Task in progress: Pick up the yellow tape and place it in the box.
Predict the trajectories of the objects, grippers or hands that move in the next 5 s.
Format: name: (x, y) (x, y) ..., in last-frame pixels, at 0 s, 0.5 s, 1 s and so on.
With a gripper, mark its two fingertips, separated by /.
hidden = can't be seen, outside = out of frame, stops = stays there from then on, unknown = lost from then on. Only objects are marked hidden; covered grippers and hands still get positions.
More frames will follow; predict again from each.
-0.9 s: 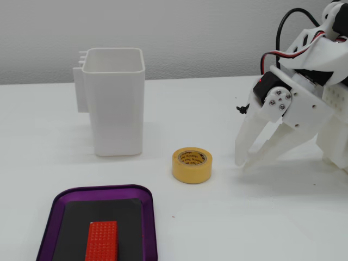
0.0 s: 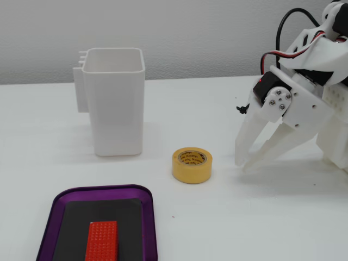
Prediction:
yellow tape roll: (192, 165) (192, 165) (192, 165) (192, 165) (192, 165) (192, 165) (197, 169) (193, 137) (142, 148) (113, 191) (110, 183)
gripper: (253, 143)/(253, 143) (243, 127)/(243, 127) (234, 102)/(232, 98) (228, 123)/(223, 115) (216, 123)/(211, 116) (221, 137)/(216, 129) (222, 145)/(217, 137) (220, 130)/(219, 129) (166, 142)/(166, 142) (144, 174)/(144, 174) (142, 167)/(142, 167)

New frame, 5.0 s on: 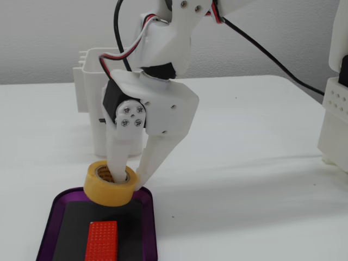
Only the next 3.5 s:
yellow tape roll: (110, 183) (107, 193) (104, 204) stops
gripper: (142, 167)/(142, 167) (151, 139)/(146, 131) outside (270, 86)/(263, 81) (254, 126)/(250, 119) (260, 149)/(260, 148) stops

